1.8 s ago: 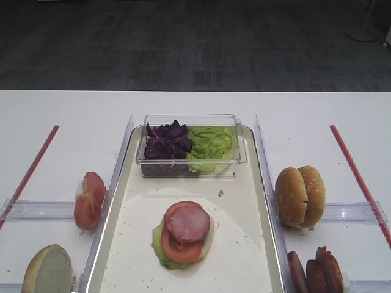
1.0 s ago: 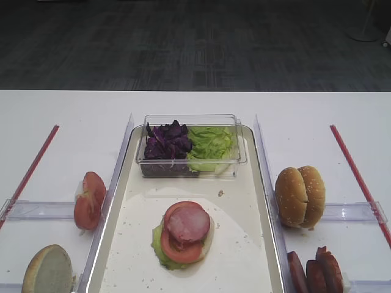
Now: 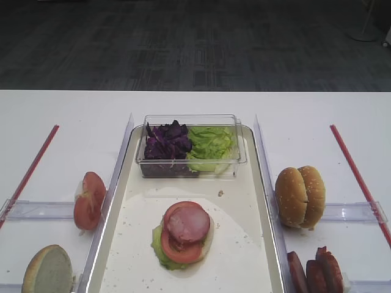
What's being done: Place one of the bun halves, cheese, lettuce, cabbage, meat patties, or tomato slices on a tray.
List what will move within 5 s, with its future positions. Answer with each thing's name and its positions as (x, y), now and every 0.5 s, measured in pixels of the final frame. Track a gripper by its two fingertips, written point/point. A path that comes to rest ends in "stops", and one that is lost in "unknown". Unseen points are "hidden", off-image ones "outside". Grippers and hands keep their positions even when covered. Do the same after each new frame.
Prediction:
robot's left gripper: outside outside outside outside outside outside/(35, 137) (24, 131)/(60, 131) (84, 131)/(119, 132) (126, 134)/(161, 134) (153, 142)/(187, 144) (156, 148)/(187, 150)

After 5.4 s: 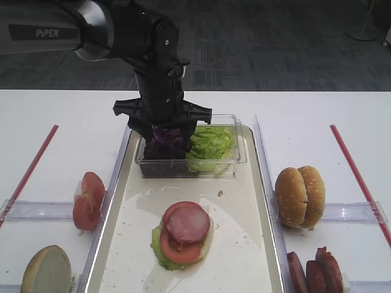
purple cabbage piece: (161, 145) (161, 145) (161, 145) (161, 145) (161, 149) (161, 147) (162, 145) (167, 132) (174, 119) (184, 118) (196, 114)
robot's left gripper: (158, 143)/(184, 145) (157, 150)/(181, 151) (156, 149)/(175, 150) (158, 152)/(172, 153) (160, 152)/(167, 153) (163, 153)/(164, 153) (161, 149)/(161, 149) (167, 120)/(167, 120) (176, 107)/(176, 107) (187, 111)/(187, 111) (198, 103)/(198, 103)

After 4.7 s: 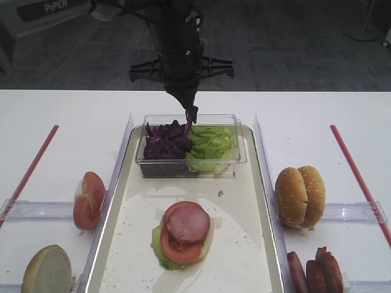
purple cabbage piece: (191, 118) (195, 118) (193, 135) (194, 154) (194, 181) (186, 204) (191, 209) (189, 214) (186, 219) stops
robot's left gripper: (192, 108)/(192, 108) (204, 111)/(204, 111) (187, 120)/(187, 120) (186, 149)/(186, 149) (197, 173)/(197, 173) (191, 193)/(191, 193) (196, 201)/(196, 201) (182, 223)/(182, 223) (192, 216)/(192, 216) (195, 209)/(195, 209) (192, 211)/(192, 211)

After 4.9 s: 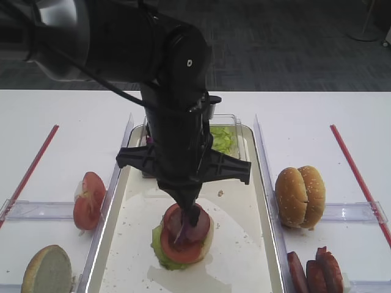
purple cabbage piece: (187, 220) (186, 220) (182, 224) (183, 229) (186, 228) (189, 227) (190, 226) (191, 224) stops
robot's left gripper: (193, 211)/(193, 211) (192, 211)/(192, 211) (188, 217)/(188, 217) (189, 225)/(189, 225) (192, 222)/(193, 222) (185, 221)/(201, 222) (183, 220)/(202, 222) (163, 219)/(206, 224) (164, 212)/(209, 218) (159, 180)/(204, 184) (167, 149)/(213, 153)

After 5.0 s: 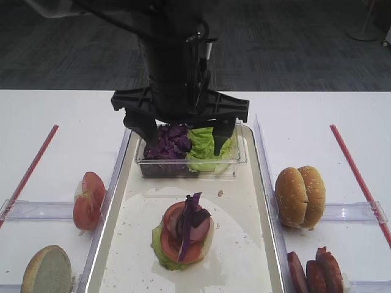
robot's left gripper: (167, 149)/(213, 153) (172, 128)/(217, 131) (146, 114)/(189, 116) (65, 88)/(106, 88) outside/(40, 79) outside/(31, 80) outside/(32, 74) outside/(7, 113) outside outside outside

